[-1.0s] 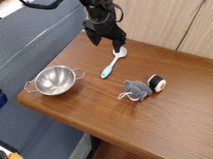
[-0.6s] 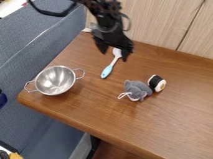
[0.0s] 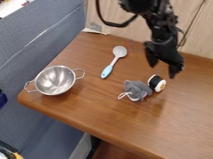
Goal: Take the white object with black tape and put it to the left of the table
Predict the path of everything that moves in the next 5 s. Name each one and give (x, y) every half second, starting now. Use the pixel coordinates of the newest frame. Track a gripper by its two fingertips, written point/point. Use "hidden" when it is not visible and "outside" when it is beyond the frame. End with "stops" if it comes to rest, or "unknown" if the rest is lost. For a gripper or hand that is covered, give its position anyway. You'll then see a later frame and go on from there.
black and white sushi roll: (157, 83) (156, 83) (154, 84) (151, 77) (146, 62) (113, 45) (82, 43) (84, 53) (86, 57) stops
black robot gripper: (152, 67)/(172, 78) (153, 79)/(171, 90) (146, 85)/(162, 94) (143, 78)/(155, 86) (140, 64)/(151, 71) (107, 47)/(118, 53) (77, 45)/(88, 49) (78, 56)/(90, 59) (76, 59)/(94, 64) (73, 46)/(92, 52) (71, 38)/(92, 45)

